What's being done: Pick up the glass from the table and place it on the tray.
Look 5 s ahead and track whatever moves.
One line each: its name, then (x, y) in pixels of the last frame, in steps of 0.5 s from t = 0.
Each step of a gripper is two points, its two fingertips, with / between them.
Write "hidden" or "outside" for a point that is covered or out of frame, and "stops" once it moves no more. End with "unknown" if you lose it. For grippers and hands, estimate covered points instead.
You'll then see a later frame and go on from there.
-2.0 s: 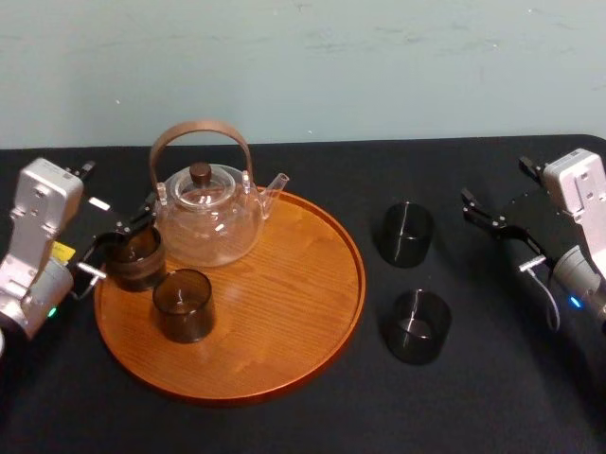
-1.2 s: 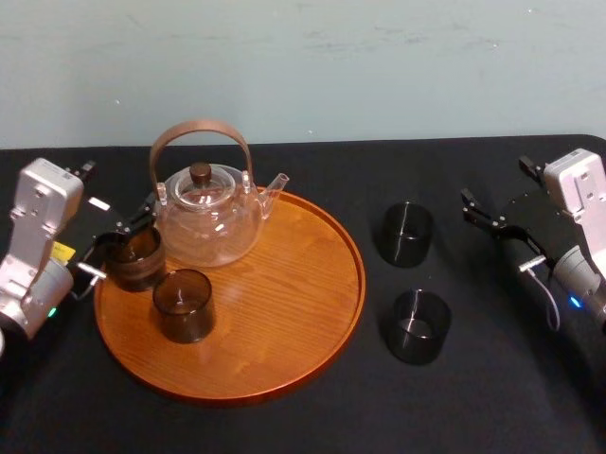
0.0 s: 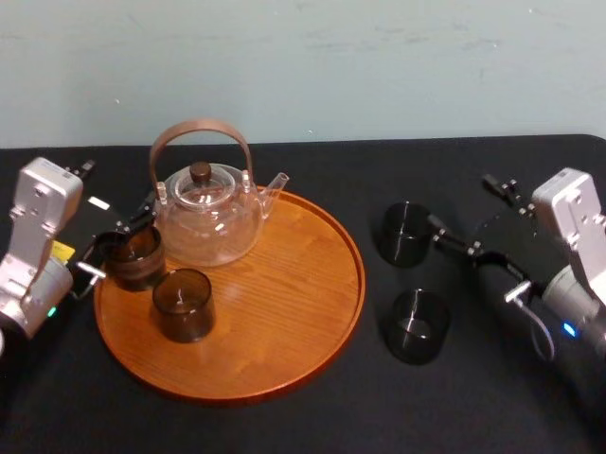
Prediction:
robot's right gripper: (433, 210)/(484, 175) (402, 273)/(452, 232) (391, 310)/(440, 270) (405, 307)/(457, 269) (410, 317)/(461, 281) (408, 326)/(457, 291) (406, 332)/(454, 298) (401, 331)/(448, 299) (390, 325)/(436, 294) (384, 321)/(429, 290) (386, 320)/(427, 291)

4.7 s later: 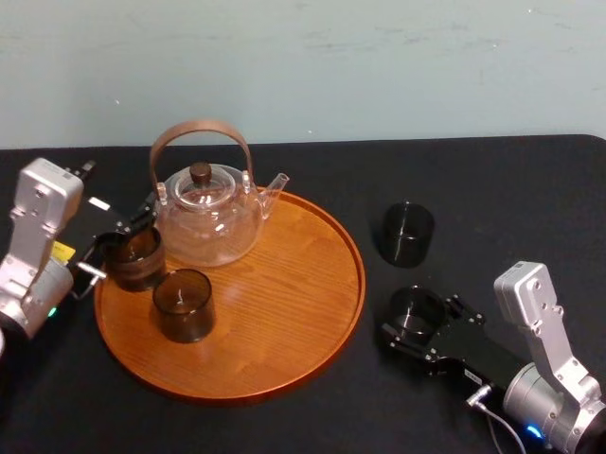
smoky glass cup: (416, 322) (416, 322) (413, 319) (388, 307) (337, 306) (304, 307) (272, 308) (269, 315) (268, 318) (267, 322) (267, 325)
robot's right gripper: (386, 320)/(427, 291) (386, 320)/(427, 291) (385, 319)/(426, 291) (359, 307)/(399, 273) (303, 311)/(342, 273) (258, 318)/(295, 278) (242, 317)/(278, 276) (239, 324)/(274, 284) (239, 325)/(274, 285) (238, 327)/(276, 283) (240, 305)/(280, 259)

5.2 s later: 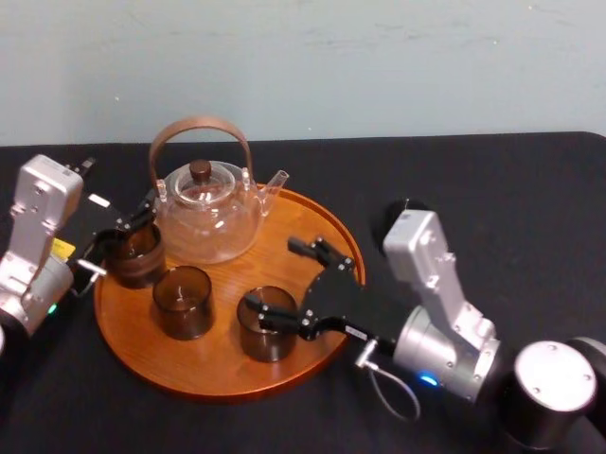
robot's right gripper: (246, 288)/(288, 239) (304, 274)/(350, 226) (357, 275)/(404, 232) (376, 286)/(422, 245) (382, 294)/(428, 254) (418, 292)/(466, 261) (440, 268)/(488, 243) (440, 250)/(488, 227) (440, 251)/(488, 228) (420, 249)/(465, 226) (416, 230)/(459, 209)

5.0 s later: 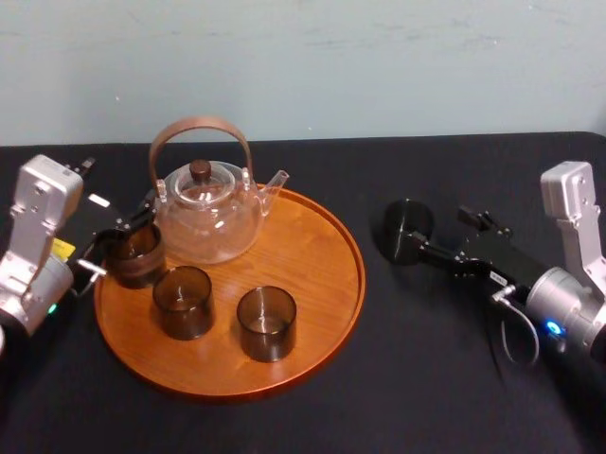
smoky glass cup: (407, 234) (407, 234) (407, 234) (408, 229) (409, 228) (410, 228) (402, 226) (363, 222) (335, 224) (321, 237) (308, 250)
robot's right gripper: (416, 230)/(459, 209) (409, 227)/(452, 207) (394, 224)/(436, 203) (389, 224)/(430, 204) (382, 225)/(423, 203) (384, 223)/(421, 204) (383, 218)/(420, 198) (343, 216)/(379, 189) (299, 224)/(333, 194) (285, 240)/(317, 211) (281, 246)/(315, 215)

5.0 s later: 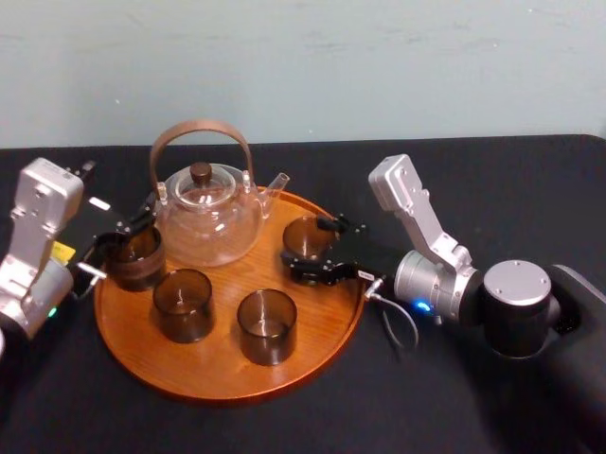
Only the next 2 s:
robot's right gripper: (281, 246)/(315, 215) (282, 239)/(319, 206) (322, 201)/(363, 167) (388, 188)/(433, 160) (392, 189)/(438, 161)

